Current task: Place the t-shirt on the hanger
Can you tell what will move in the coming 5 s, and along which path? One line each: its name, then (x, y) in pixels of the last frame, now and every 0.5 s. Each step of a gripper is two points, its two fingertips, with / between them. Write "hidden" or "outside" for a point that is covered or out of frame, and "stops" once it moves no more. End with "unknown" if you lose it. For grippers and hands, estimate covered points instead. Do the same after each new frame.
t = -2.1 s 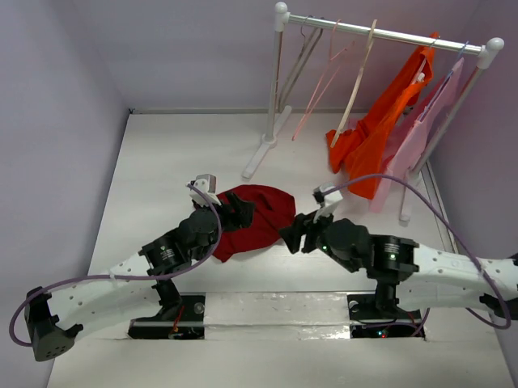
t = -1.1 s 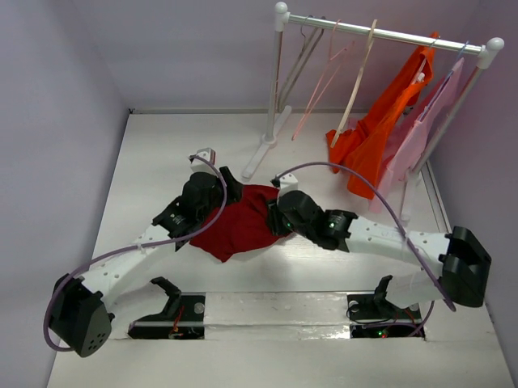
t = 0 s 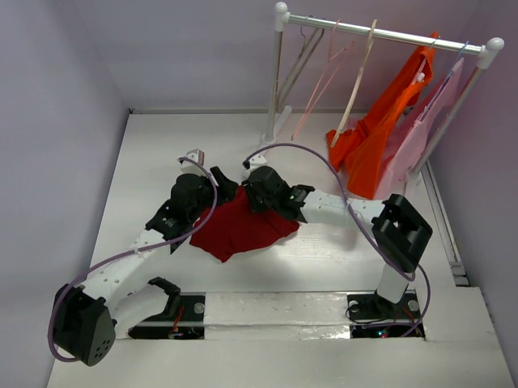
dark red t-shirt: (245, 221) (245, 221) (247, 224) (250, 228) (237, 227) (235, 228) (233, 232) stops
robot's left gripper: (223, 187)/(236, 184) (230, 194)/(245, 193) (250, 204)/(268, 206) (251, 196)/(252, 196) (221, 179)/(225, 178) (249, 195)/(258, 196) (248, 208)/(251, 208) (240, 215)/(241, 215) (238, 215)/(239, 215) stops
robot's right gripper: (250, 201)/(257, 197) (263, 209)/(263, 209) (285, 260)/(285, 260) (280, 273)/(280, 273) (264, 276)/(267, 273) (290, 223)/(290, 223) (281, 216)/(289, 217) (271, 203)/(281, 205) (261, 204)/(269, 205) (257, 206)/(263, 206) (261, 207)/(261, 207)

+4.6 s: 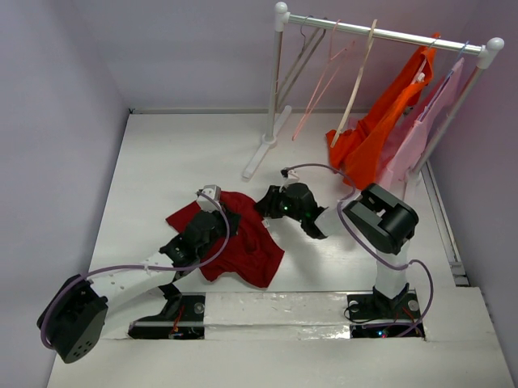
dark red t-shirt: (231, 237) (234, 236) (236, 234) (239, 234) stops
robot's left gripper: (238, 214)/(239, 214) (234, 215)/(235, 215) (230, 214)/(237, 214) (255, 211)/(263, 212) (260, 206)/(269, 208) (264, 204)/(274, 206) (265, 202)/(268, 202) (265, 197)/(266, 197) (265, 200)/(266, 200) (269, 200)/(270, 201) (268, 203)/(269, 203)
robot's right gripper: (254, 206)/(260, 206) (265, 200)/(265, 200) (271, 194)/(271, 194) (278, 193)/(278, 193) (280, 193)/(280, 193) (281, 192)/(281, 192) (281, 193)/(281, 193) (286, 194)/(286, 194) (280, 197)/(295, 193) (297, 173)/(297, 173) (333, 101)/(359, 104)

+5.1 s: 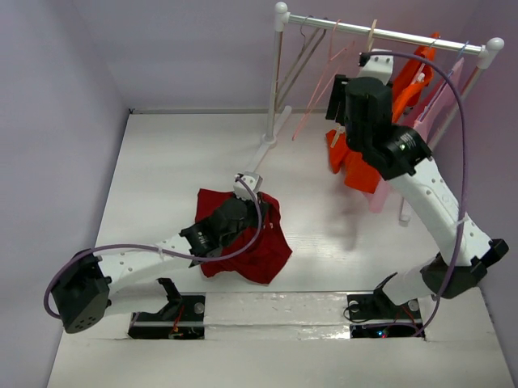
dark red t-shirt: (242, 234) (242, 234) (242, 234) (242, 234) (242, 234) (242, 233) (242, 227) (242, 222) (242, 221) (241, 221) (236, 215)
beige plastic hanger: (356, 87) (356, 87) (359, 87) (367, 92) (356, 117) (333, 168) (323, 208) (321, 222) (319, 222) (310, 220) (280, 211)
robot's left gripper: (268, 203)/(269, 204) (269, 205)/(270, 206) (269, 205)/(270, 205) (269, 205)/(270, 205) (269, 205)/(270, 206) (264, 193)/(266, 194) (258, 179)/(259, 180) (261, 171)/(262, 171) (259, 173)/(260, 173) (259, 172)/(259, 172) (260, 181)/(261, 181)
robot's right gripper: (339, 97)/(365, 101) (354, 88)/(368, 90) (360, 93)/(360, 93) (368, 93)/(369, 93) (360, 124)/(361, 124) (341, 176)/(342, 176) (336, 219)/(337, 218) (334, 232)/(335, 232) (332, 229)/(333, 228) (323, 226)/(324, 226) (291, 224)/(292, 223)

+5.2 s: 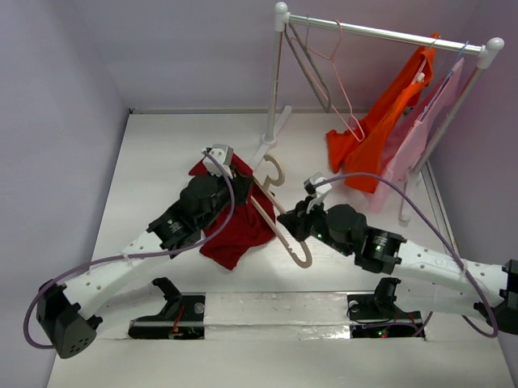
dark red t-shirt: (232, 211) (213, 175) (208, 174) (220, 180) (225, 181) (226, 181) (225, 178) (227, 175) (236, 168) (236, 173) (231, 176)
beige plastic hanger: (264, 206) (229, 177) (225, 171) (237, 173) (241, 172) (242, 170) (237, 164) (237, 157) (248, 150) (246, 162) (241, 168)
robot's left gripper: (252, 178)/(253, 178) (237, 157)/(238, 157) (241, 144)/(246, 145) (221, 137)/(240, 139) (225, 161)/(234, 162) (234, 177)/(248, 180) (239, 178)/(240, 178) (228, 190)/(229, 190) (214, 183)/(228, 184) (229, 148)/(247, 147) (226, 141)/(244, 135)
robot's right gripper: (276, 217)/(277, 217) (247, 199)/(247, 198) (238, 195)/(239, 195) (251, 195)/(251, 195) (254, 194)/(254, 194) (256, 193)/(256, 193) (258, 191)/(258, 190) (246, 175)/(247, 175) (254, 164)/(255, 164) (254, 183)/(255, 183) (251, 189)/(251, 189)

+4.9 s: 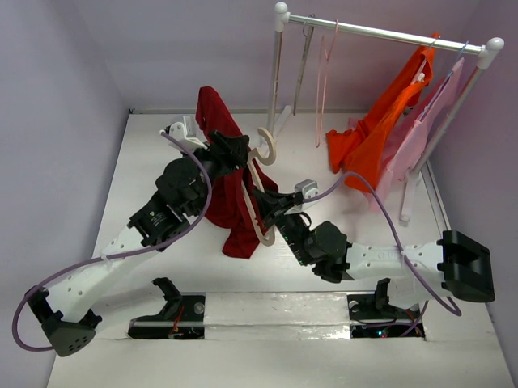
dark red t-shirt: (232, 175) (228, 179) (222, 178) (222, 181) (224, 183) (222, 183) (222, 183) (221, 181) (218, 177) (213, 173) (209, 167)
beige plastic hanger: (242, 167) (239, 172) (233, 176) (231, 181) (224, 183) (219, 185) (219, 186) (219, 180) (219, 170) (215, 161) (210, 158)
robot's left gripper: (228, 141)/(246, 136) (231, 145)/(246, 139) (231, 152)/(237, 149) (232, 154)/(234, 152) (225, 158)/(228, 157) (224, 162)/(225, 160) (224, 164)/(226, 162) (223, 163)/(225, 162) (222, 143)/(224, 142) (216, 133)/(217, 132) (209, 129)/(212, 127)
robot's right gripper: (252, 188)/(253, 187) (248, 192)/(249, 192) (242, 199)/(243, 199) (241, 206)/(243, 205) (272, 193)/(275, 191) (257, 217)/(266, 205) (246, 214)/(255, 200) (245, 206)/(246, 205) (252, 227)/(252, 227) (250, 246)/(250, 246) (248, 253)/(248, 253)

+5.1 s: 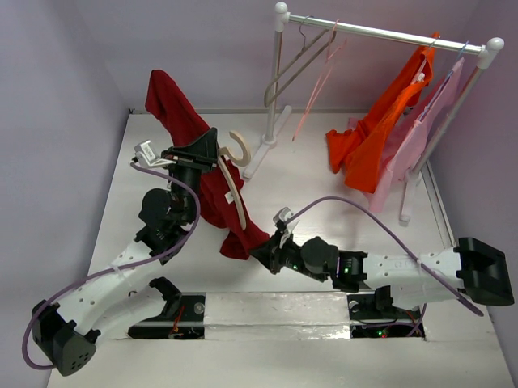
dark red t-shirt: (207, 166) (210, 190) (217, 205) (222, 208) (226, 210) (231, 211) (236, 211) (239, 214) stops
beige plastic hanger: (209, 157) (214, 188) (219, 203) (221, 204) (227, 206) (236, 209) (246, 206) (248, 209) (250, 210) (252, 209) (254, 208)
robot's left gripper: (208, 128)/(211, 127) (215, 168)/(216, 166) (220, 183)/(221, 182) (224, 185)/(225, 183) (225, 187)/(226, 185) (208, 167)/(221, 160) (189, 163)/(194, 160) (200, 165)/(209, 161) (200, 150)/(207, 147) (204, 148)/(205, 148) (176, 120)/(177, 120)
robot's right gripper: (248, 253)/(248, 253) (236, 262)/(237, 261) (240, 268)/(257, 250) (234, 219)/(256, 202) (235, 196)/(235, 196) (247, 192)/(248, 192) (260, 188)/(260, 188) (262, 191)/(262, 190) (263, 192)/(263, 192) (265, 193)/(266, 193) (271, 199)/(271, 199)

